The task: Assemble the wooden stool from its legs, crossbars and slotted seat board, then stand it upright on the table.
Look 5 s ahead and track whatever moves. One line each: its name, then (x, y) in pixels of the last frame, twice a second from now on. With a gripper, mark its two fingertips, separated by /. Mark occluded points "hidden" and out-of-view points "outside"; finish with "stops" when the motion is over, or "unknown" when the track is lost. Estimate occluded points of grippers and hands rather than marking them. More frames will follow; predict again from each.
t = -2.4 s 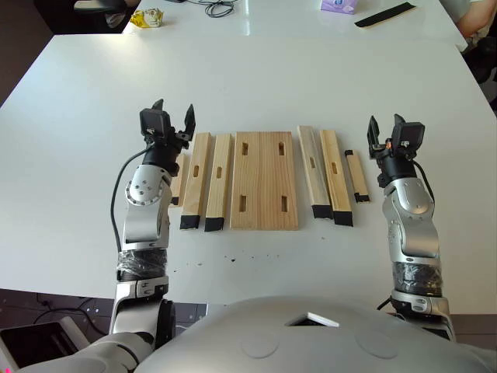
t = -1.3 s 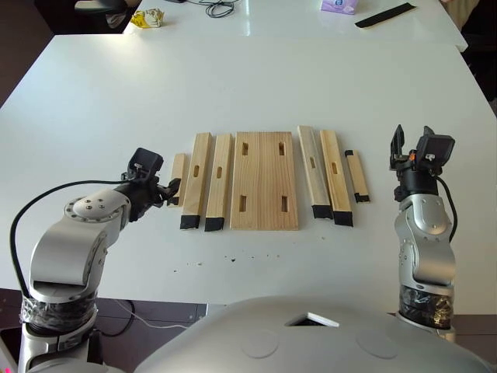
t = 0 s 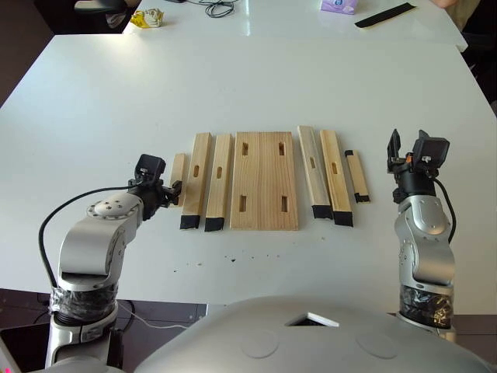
short wooden crossbar: (178, 180) (174, 180) (171, 180) (171, 180) (171, 180) (172, 180) (196, 148) (255, 70) (297, 37) (313, 71) (328, 106)
left gripper: (162, 179)/(181, 182) (156, 179)/(176, 183) (153, 179)/(173, 183) (155, 179)/(176, 183) (156, 182)/(176, 185) (158, 183)/(175, 187) (183, 152)/(198, 158) (243, 77)/(258, 85) (284, 45)/(298, 57) (296, 81)/(308, 95) (308, 116)/(317, 134)
right gripper: (395, 129)/(420, 130) (395, 134)/(419, 135) (394, 134)/(419, 136) (394, 136)/(419, 137) (393, 136)/(418, 138) (392, 137)/(417, 138) (383, 127)/(404, 126) (362, 101)/(374, 92) (345, 90)/(352, 76) (337, 103)/(339, 89) (329, 115)/(327, 101)

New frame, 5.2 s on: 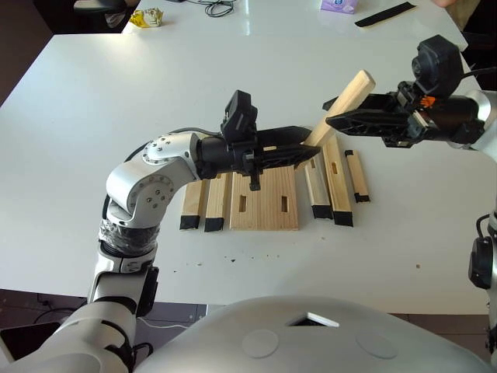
short wooden crossbar: (335, 120) (331, 121) (333, 128) (354, 147) (352, 147) (347, 151) (346, 155) (347, 157) (350, 159) (352, 157) (353, 153)
left gripper: (313, 131)/(321, 149) (304, 140)/(312, 163) (294, 147)/(302, 172) (279, 143)/(291, 169) (279, 145)/(292, 171) (280, 146)/(292, 173) (278, 149)/(290, 175) (277, 151)/(289, 178) stops
right gripper: (325, 120)/(322, 106) (321, 123)/(320, 108) (324, 131)/(324, 116) (346, 153)/(348, 137) (343, 152)/(346, 138) (339, 156)/(341, 141) (338, 159)/(340, 145) (339, 162)/(341, 147) (341, 164)/(344, 150) (343, 161)/(346, 147) (345, 157)/(348, 144)

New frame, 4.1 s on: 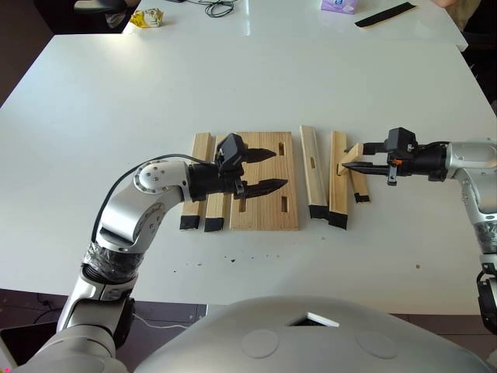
short wooden crossbar: (350, 159) (352, 156) (353, 154) (351, 160) (349, 166) (343, 166) (335, 162) (344, 162) (349, 161) stops
wooden leg with black tip: (339, 180) (338, 177) (337, 177) (335, 184) (333, 190) (330, 191) (328, 188) stops
left gripper: (276, 154)/(288, 181) (276, 153)/(288, 180) (276, 152)/(288, 179) (277, 155)/(289, 183) (279, 159)/(291, 187) (280, 162)/(293, 190) (282, 164)/(294, 192) (279, 159)/(291, 186) (277, 153)/(290, 180) (275, 149)/(289, 175) (274, 144)/(288, 170)
right gripper: (342, 165)/(344, 150) (343, 160)/(346, 147) (344, 158)/(348, 145) (343, 166)/(347, 149) (341, 173)/(346, 153) (336, 173)/(339, 155) (327, 169)/(328, 155) (327, 187)/(337, 169) (336, 180)/(345, 159) (344, 159)/(349, 138) (341, 131)/(347, 114)

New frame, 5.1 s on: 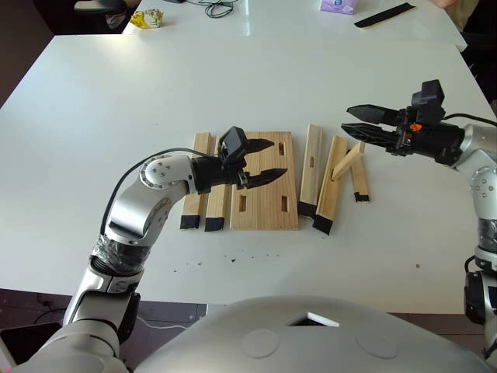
short wooden crossbar: (349, 161) (347, 161) (345, 161) (342, 163) (339, 162) (338, 161) (338, 160) (340, 159) (342, 157) (344, 153) (356, 155)
wooden leg with black tip: (331, 185) (330, 185) (330, 185) (331, 185) (330, 184) (330, 183) (331, 181) (332, 179) (333, 178) (332, 176) (335, 171)
left gripper: (274, 143)/(287, 169) (275, 141)/(288, 167) (276, 139)/(288, 166) (270, 140)/(283, 165) (263, 139)/(277, 164) (261, 141)/(276, 164) (262, 143)/(277, 167) (261, 146)/(277, 169) stops
right gripper: (341, 126)/(346, 110) (328, 123)/(334, 109) (317, 122)/(323, 109) (384, 82)/(391, 71) (360, 149)/(369, 133) (318, 220)/(326, 198) (326, 232)/(332, 210) (333, 228)/(341, 209) (336, 203)/(352, 191) (333, 201)/(350, 190) (332, 199)/(350, 190)

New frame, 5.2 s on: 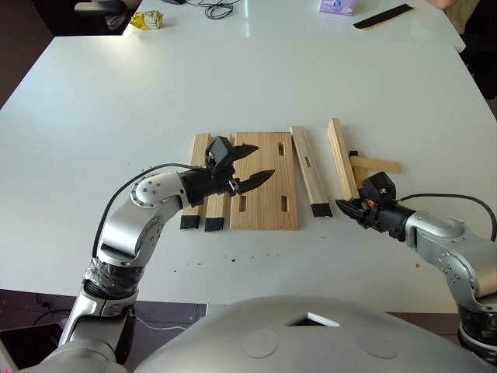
short wooden crossbar: (375, 164) (375, 166) (374, 166) (354, 152) (348, 147) (352, 129) (366, 51) (349, 4) (331, 10) (325, 13) (315, 20)
wooden leg with black tip: (344, 166) (344, 167) (343, 167) (329, 169) (324, 168) (324, 148) (323, 75) (312, 39) (293, 48) (285, 49) (269, 55)
slotted wooden seat board: (264, 181) (264, 181) (264, 181) (257, 188) stops
left gripper: (259, 148)/(275, 171) (259, 146)/(276, 169) (259, 145)/(276, 168) (259, 143)/(276, 165) (258, 141)/(275, 163) (253, 125)/(270, 143) (255, 87)/(266, 90) (261, 55)/(270, 48) (269, 27)/(280, 18) (276, 24)/(287, 16) (276, 23)/(287, 13)
right gripper: (335, 200)/(354, 191) (337, 186)/(356, 176) (333, 189)/(352, 177) (341, 189)/(352, 181) (340, 188)/(351, 180) (339, 173)/(351, 165) (342, 120)/(356, 110) (329, 88)/(345, 76) (314, 96)/(328, 83) (310, 99)/(324, 86) (303, 108)/(316, 94)

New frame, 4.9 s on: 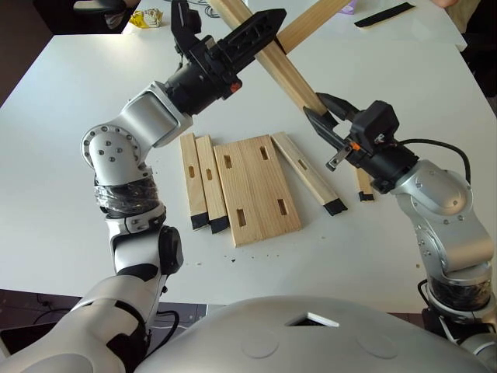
short wooden crossbar: (315, 19) (315, 23) (311, 23) (309, 23) (313, 31) (290, 36) (265, 87) (261, 148) (263, 178) (262, 183) (265, 194)
wooden leg with black tip: (270, 54) (266, 60) (261, 58) (260, 58) (261, 61) (237, 57) (209, 94) (203, 149) (207, 183) (206, 192) (208, 202)
left gripper: (275, 21)/(286, 11) (283, 30)/(294, 21) (278, 33)/(288, 26) (276, 33)/(283, 28) (275, 35)/(283, 32) (251, 34)/(264, 38) (231, 79)/(245, 95) (230, 137)/(240, 160) (234, 169)/(243, 194) (233, 176)/(242, 200) (236, 186)/(243, 212)
right gripper: (303, 107)/(315, 93) (306, 112)/(318, 97) (306, 112)/(318, 96) (306, 112)/(318, 96) (307, 135)/(323, 114) (331, 149)/(346, 128) (368, 153)/(384, 134) (384, 152)/(403, 133) (386, 147)/(405, 128) (381, 146)/(401, 127) (380, 145)/(399, 127)

